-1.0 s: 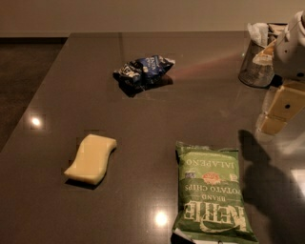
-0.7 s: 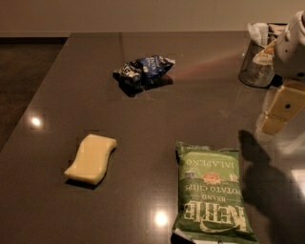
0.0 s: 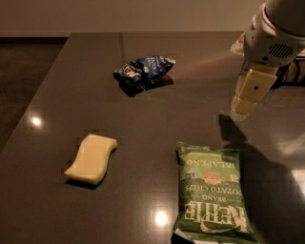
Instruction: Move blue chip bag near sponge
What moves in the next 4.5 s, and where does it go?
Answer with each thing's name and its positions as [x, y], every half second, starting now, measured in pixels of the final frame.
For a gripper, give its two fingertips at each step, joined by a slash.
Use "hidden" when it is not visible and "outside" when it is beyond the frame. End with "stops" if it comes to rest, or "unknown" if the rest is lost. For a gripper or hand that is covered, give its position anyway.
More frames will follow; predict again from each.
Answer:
blue chip bag: [144, 72] [144, 72] [144, 72] [144, 72] [144, 72] [141, 74] [138, 75] [132, 80] [120, 94] [114, 103]
robot gripper: [237, 119]/[234, 105] [209, 100]/[208, 88] [182, 89]/[180, 77] [169, 88]/[169, 76] [156, 88]/[157, 74] [154, 84]/[155, 74] [152, 81]/[152, 74] [147, 83]/[147, 78] [137, 96]/[138, 91] [132, 105]/[133, 99]

